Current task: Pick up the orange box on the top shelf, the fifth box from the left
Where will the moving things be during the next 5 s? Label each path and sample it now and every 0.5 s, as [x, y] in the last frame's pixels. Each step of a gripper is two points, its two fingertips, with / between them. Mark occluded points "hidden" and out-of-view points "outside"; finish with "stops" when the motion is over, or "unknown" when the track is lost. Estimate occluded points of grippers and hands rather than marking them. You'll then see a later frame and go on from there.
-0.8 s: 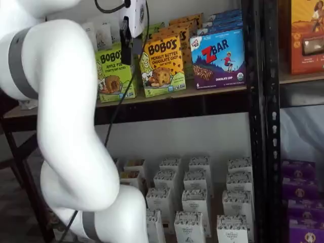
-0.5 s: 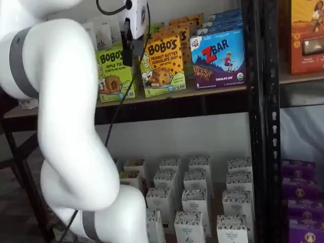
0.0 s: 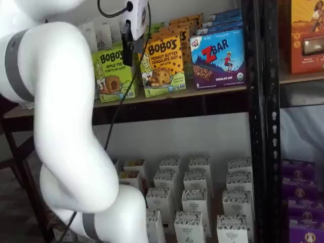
gripper: [129, 63]/[139, 52] [133, 53]/[143, 37] [145, 47]/[154, 29] [156, 51]/[164, 32] [157, 53]/[165, 36] [159, 55]/[166, 41] [160, 57]/[167, 44] [160, 60]/[167, 48] [160, 61]/[166, 48] stops

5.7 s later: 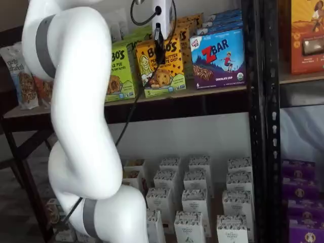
orange Bobo's peanut butter chocolate chip box: [161, 66] [161, 66] [161, 66] [161, 66] [161, 65] [161, 64] [161, 64] [160, 64] [158, 65] [155, 70] [153, 76]
gripper: [162, 61]/[167, 51] [162, 61]/[167, 52] [162, 61]/[166, 52] [162, 61]/[166, 51] [161, 60]/[165, 53] [161, 59]/[164, 53] [161, 59]/[164, 53] [161, 60]/[164, 55] [158, 60]/[161, 55] [155, 63]/[158, 58] [150, 77]/[153, 73]

